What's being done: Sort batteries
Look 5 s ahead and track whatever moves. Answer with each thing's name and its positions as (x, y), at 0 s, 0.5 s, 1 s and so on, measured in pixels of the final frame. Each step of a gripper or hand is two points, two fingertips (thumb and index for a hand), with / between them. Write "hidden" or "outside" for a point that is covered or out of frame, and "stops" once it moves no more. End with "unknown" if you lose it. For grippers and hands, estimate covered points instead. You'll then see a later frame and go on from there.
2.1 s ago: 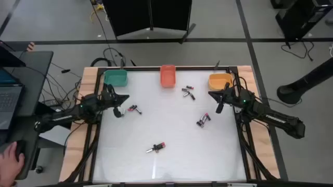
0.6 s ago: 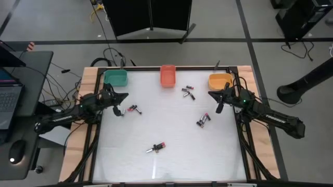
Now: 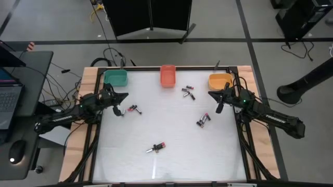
silver and black battery: (138, 111) (138, 111) (138, 111) (138, 111) (138, 111) hidden hidden hidden hidden hidden (173, 103)
robot's left gripper: (129, 94)/(129, 95) (127, 92)/(127, 92) (129, 95)/(129, 95) (137, 99)/(137, 99) (145, 106)/(145, 106) (141, 111)/(140, 114) (140, 111)/(139, 115) (140, 113)/(140, 115) (148, 113)/(148, 114) (170, 108)/(170, 110) (174, 100)/(174, 101)

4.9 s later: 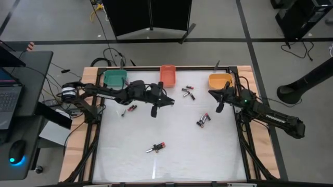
silver and black battery: (172, 103) (177, 100) (179, 96) (180, 95) (181, 94) (181, 94) (190, 85) hidden hidden hidden hidden
robot's left gripper: (174, 101)/(174, 102) (178, 98)/(178, 99) (180, 92)/(180, 93) (180, 92)/(180, 93) (181, 91)/(181, 92) (182, 91)/(182, 92) (182, 85)/(182, 92) (180, 86)/(179, 92) (172, 85)/(172, 89) stops
robot's right gripper: (208, 92)/(209, 91) (210, 90)/(210, 90) (196, 96)/(197, 95) (182, 100)/(183, 92) (179, 100)/(180, 94) (179, 96)/(179, 94) (185, 90)/(185, 88) (210, 77)/(212, 76) (216, 83)/(217, 82) stops

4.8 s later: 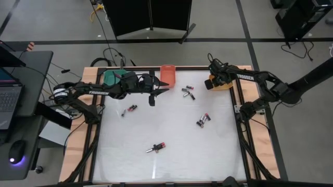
robot's left gripper: (169, 84)/(169, 89) (167, 85)/(167, 89) (160, 92)/(160, 94) (164, 96)/(164, 97) (165, 95)/(165, 97) (165, 96)/(165, 97) (163, 95)/(163, 96) (162, 91)/(162, 92) stops
robot's right gripper: (216, 84)/(218, 83) (218, 81)/(218, 81) (200, 87)/(201, 87) (192, 91)/(193, 88) (191, 91)/(193, 87) (192, 89)/(193, 88) (192, 87)/(193, 86) (176, 79)/(177, 78) (171, 77)/(172, 75) stops

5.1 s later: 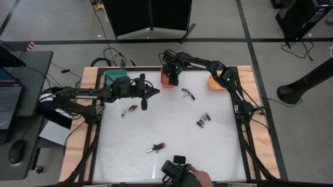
hand on the right: (188, 178)/(189, 166) (191, 181)/(191, 173) outside outside outside outside outside outside outside outside outside
robot's left gripper: (160, 91)/(160, 92) (160, 91)/(160, 92) (160, 90)/(160, 92) (160, 90)/(160, 91) (160, 90)/(160, 91) (160, 90)/(160, 91) (156, 105)/(156, 106) (145, 113)/(145, 114) (137, 106)/(138, 107) (136, 104)/(139, 108) (141, 103)/(143, 107)
robot's right gripper: (171, 79)/(172, 76) (173, 71)/(173, 71) (184, 77)/(184, 77) (199, 100)/(199, 100) (197, 110)/(199, 108) (191, 103)/(194, 99) (188, 107)/(190, 103) (182, 116)/(183, 113) (180, 116)/(181, 113) (181, 116)/(181, 113) (197, 126)/(198, 123)

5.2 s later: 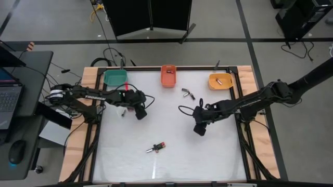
black battery with copper end: hidden hidden hidden hidden hidden (170, 110) (170, 109) (170, 109) (170, 108) (166, 104) (152, 92)
robot's left gripper: (141, 104)/(144, 108) (149, 110)/(150, 115) (150, 111)/(151, 116) (156, 111)/(157, 115) (159, 107)/(158, 112) (166, 106)/(164, 113) (171, 107)/(170, 115) (173, 108)/(171, 115) (173, 110)/(172, 112) (169, 106)/(169, 108) (146, 90)/(147, 91)
robot's right gripper: (197, 124)/(199, 121) (198, 125)/(200, 121) (198, 125)/(199, 122) (193, 126)/(193, 124) (171, 115)/(171, 113) (169, 110)/(169, 108) (169, 110)/(169, 108) (169, 110)/(169, 108) (169, 110)/(169, 108) (173, 103)/(176, 94) (177, 103)/(178, 101)

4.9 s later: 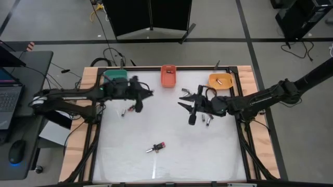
black battery with copper end: (152, 92) hidden hidden hidden hidden hidden hidden hidden (119, 78) stops
robot's left gripper: (152, 92)/(152, 94) (130, 82)/(131, 83) (118, 80)/(120, 81) (119, 75)/(120, 76) (119, 79)/(120, 80) (118, 78)/(120, 80) (119, 66)/(120, 67) (135, 78)/(136, 79) (148, 109)/(149, 110) (144, 135)/(144, 136) (154, 153)/(154, 154)
robot's right gripper: (178, 103)/(179, 99) (174, 104)/(174, 104) (176, 105)/(176, 105) (176, 106)/(177, 106) (176, 106)/(177, 106) (176, 106)/(176, 105) (176, 104)/(176, 104) (175, 109)/(175, 109) (176, 109)/(176, 109) (176, 109)/(176, 109) (177, 122)/(177, 122)

